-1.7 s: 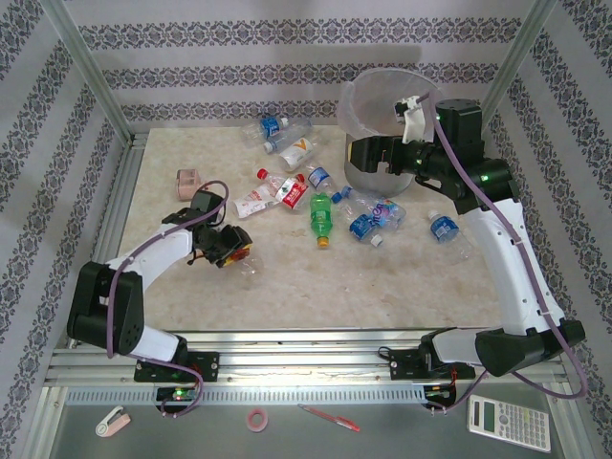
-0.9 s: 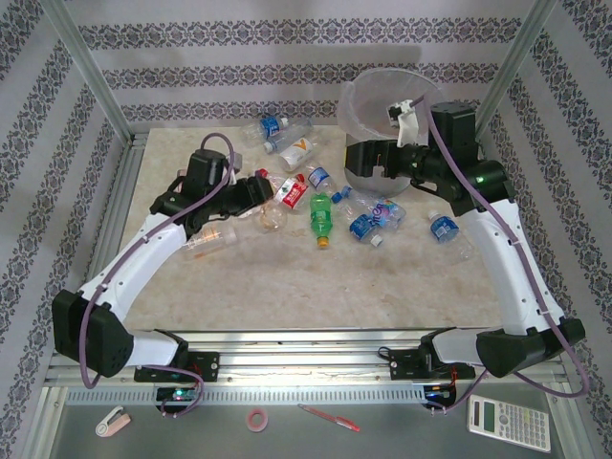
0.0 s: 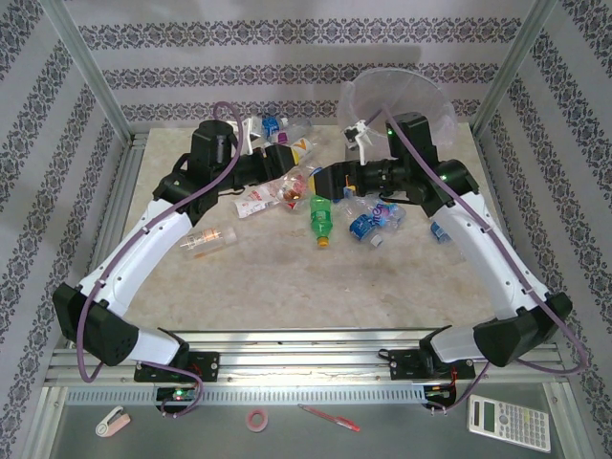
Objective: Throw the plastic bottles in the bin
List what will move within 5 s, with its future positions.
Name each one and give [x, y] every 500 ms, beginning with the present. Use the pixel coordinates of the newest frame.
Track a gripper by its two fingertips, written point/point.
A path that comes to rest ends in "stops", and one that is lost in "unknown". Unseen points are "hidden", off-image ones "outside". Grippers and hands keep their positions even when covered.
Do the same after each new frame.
purple-capped bottle with red label: [288, 173] [303, 170] [314, 167] [319, 165] [323, 163] [332, 158] [352, 148] [386, 119] [418, 97] [449, 78] [480, 59]
robot's left gripper: [282, 163]/[295, 158] [299, 158]/[310, 155] [317, 161]/[327, 159] [318, 158]/[328, 156] [308, 153]/[329, 147] [267, 155]/[291, 143] [248, 178]/[276, 163] [248, 184]/[277, 170] [251, 185]/[280, 172] stops
robot's right gripper: [310, 185]/[331, 181] [301, 195]/[322, 189] [301, 196]/[320, 189] [304, 194]/[318, 189] [306, 191]/[321, 186] [313, 185]/[329, 180] [327, 174]/[346, 170] [359, 143]/[381, 139] [384, 115]/[410, 109] [430, 82]/[464, 74] [434, 70]/[470, 63]

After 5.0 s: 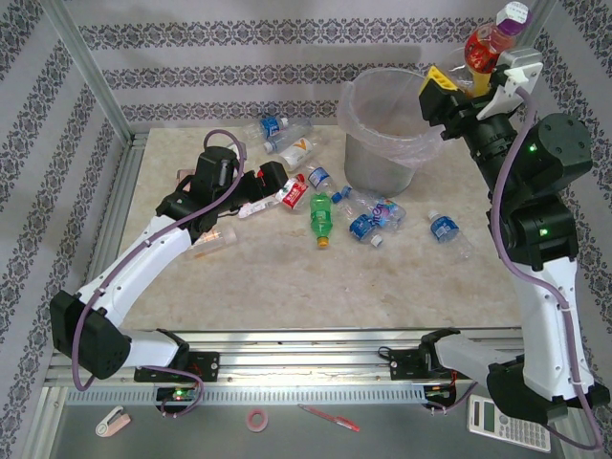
purple-capped bottle with red label: [480, 59] [463, 39] [407, 92] hidden hidden hidden hidden hidden hidden hidden hidden
green bottle with yellow cap: [321, 219] [321, 219] [321, 219] [321, 219] [321, 219] [321, 219] [321, 219] [319, 219] [316, 219] [316, 218] [321, 205]
robot's left gripper: [254, 187]/[282, 175] [258, 184]/[287, 172] [271, 184]/[300, 173] [283, 192]/[313, 183] [292, 202]/[323, 197] [296, 204]/[328, 202] [301, 206]/[331, 205] [307, 207]/[332, 207] [311, 211]/[327, 212] [310, 211]/[326, 211] [316, 197]/[331, 197]
robot's right gripper: [435, 70]/[470, 63] [428, 54]/[462, 49] [396, 71]/[430, 76] [403, 63]/[440, 68] [395, 80]/[430, 83] [388, 112]/[421, 115] [385, 126]/[418, 129] [386, 133]/[418, 136] [386, 134]/[418, 137] [384, 134]/[416, 137] [381, 135]/[411, 139]

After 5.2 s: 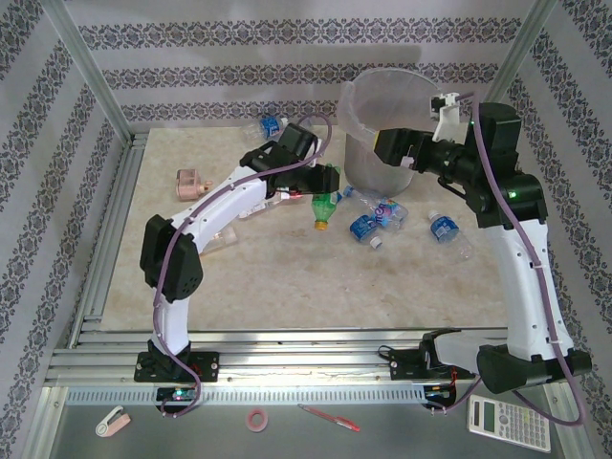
green bottle with yellow cap: [326, 195] [335, 179] [345, 163] [351, 158] [355, 159] [358, 161] [359, 160] [371, 152] [383, 144] [426, 107] [478, 64]
robot's left gripper: [320, 186]/[335, 185] [329, 165]/[343, 162] [339, 151]/[351, 146] [349, 144]/[358, 139] [353, 149]/[361, 144] [356, 151]/[364, 146] [357, 151]/[364, 146] [347, 151]/[364, 143] [291, 155]/[315, 142] [272, 172]/[300, 161] [267, 179]/[296, 167]
robot's right gripper: [376, 138]/[406, 141] [361, 151]/[386, 152] [353, 166]/[377, 168] [346, 177]/[369, 179] [343, 175]/[363, 176] [343, 175]/[357, 176] [345, 175]/[358, 176] [346, 175]/[359, 176] [356, 173]/[371, 175] [403, 115]/[425, 114] [441, 79]/[469, 77]

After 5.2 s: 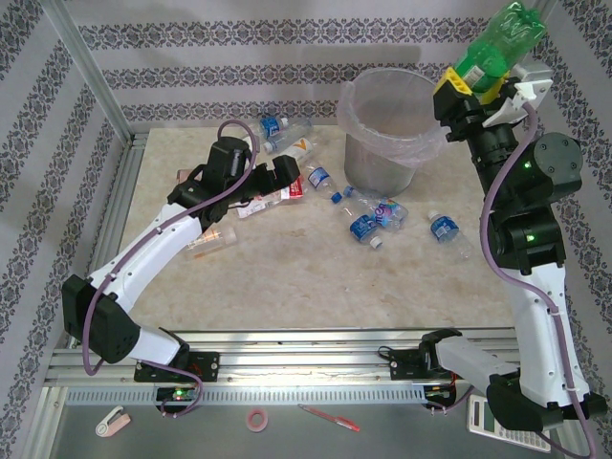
green bottle with yellow cap: [491, 57] [491, 43] [463, 67] [427, 117] [392, 166] [384, 176] stops
white-capped bottle with blue label: [360, 225] [360, 225] [360, 225] [360, 225] [360, 225] [360, 225] [360, 225] [360, 225] [359, 225] [355, 226] [345, 217]
robot's left gripper: [266, 182]/[295, 169] [265, 183]/[294, 171] [265, 183]/[294, 171] [268, 179]/[297, 168] [274, 178]/[302, 168] [277, 172]/[304, 163] [275, 170]/[302, 162] [273, 167]/[300, 160] [272, 167]/[299, 159] [271, 168]/[299, 160] [271, 180]/[299, 172]
robot's right gripper: [450, 71]/[480, 68] [454, 59]/[485, 56] [425, 43]/[449, 45] [404, 77]/[435, 82] [397, 96]/[427, 100] [379, 155]/[407, 160] [362, 197]/[389, 201] [355, 225]/[380, 225] [357, 237]/[380, 235] [357, 245]/[373, 243] [347, 248]/[359, 244]

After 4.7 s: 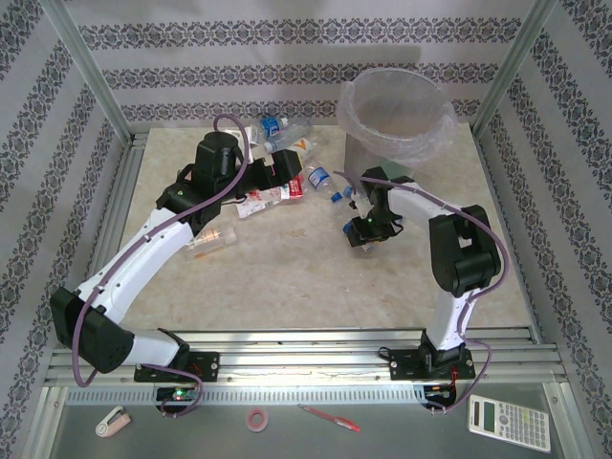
white-capped bottle with blue label: [353, 227] [340, 211] [326, 197] [312, 190] [310, 190] [302, 194] [300, 195] [299, 195] [302, 196] [307, 197] [314, 196]
robot's left gripper: [271, 170]/[299, 162] [272, 179]/[299, 171] [283, 187]/[306, 173] [289, 186]/[310, 169] [292, 184]/[307, 171] [288, 189]/[309, 171] [290, 186]/[305, 173] [296, 179]/[306, 170] [306, 181]/[316, 174] [318, 181]/[328, 176] [321, 180]/[330, 176]
robot's right gripper: [355, 245]/[367, 243] [342, 242]/[354, 238] [329, 219]/[340, 214] [316, 217]/[327, 212] [318, 214]/[322, 213] [313, 218]/[316, 216] [311, 219]/[314, 218] [303, 219]/[318, 212] [303, 215]/[319, 209] [303, 214]/[319, 208] [305, 210]/[317, 206]

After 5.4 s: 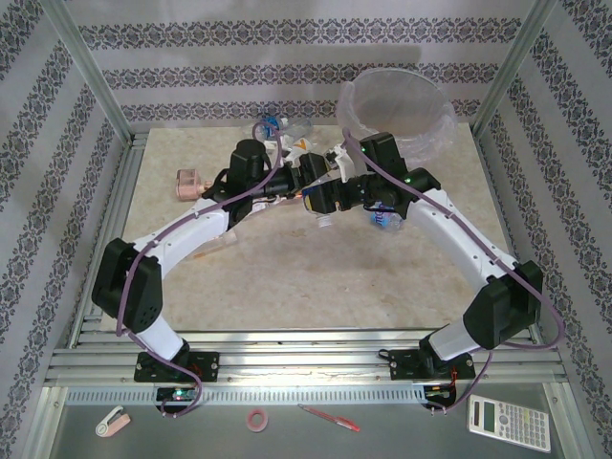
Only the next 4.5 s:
white-capped bottle with blue label: [318, 190] [365, 138] [412, 86] [459, 60] [412, 74] [379, 137] hidden hidden hidden hidden
robot's left gripper: [312, 179]/[329, 166] [256, 150]/[280, 136] [248, 169]/[275, 156] [246, 169]/[273, 155] [248, 170]/[274, 157] [253, 172]/[280, 160] [254, 172]/[280, 160] [251, 169]/[278, 158] [248, 168]/[275, 157] [245, 170]/[273, 160]
robot's right gripper: [307, 202]/[319, 197] [338, 170]/[354, 166] [388, 101]/[412, 93] [434, 65]/[466, 55] [392, 93]/[418, 95] [405, 86]/[439, 86] [401, 132]/[434, 135] [434, 169]/[465, 182] [449, 194]/[479, 214] [453, 214]/[482, 233]

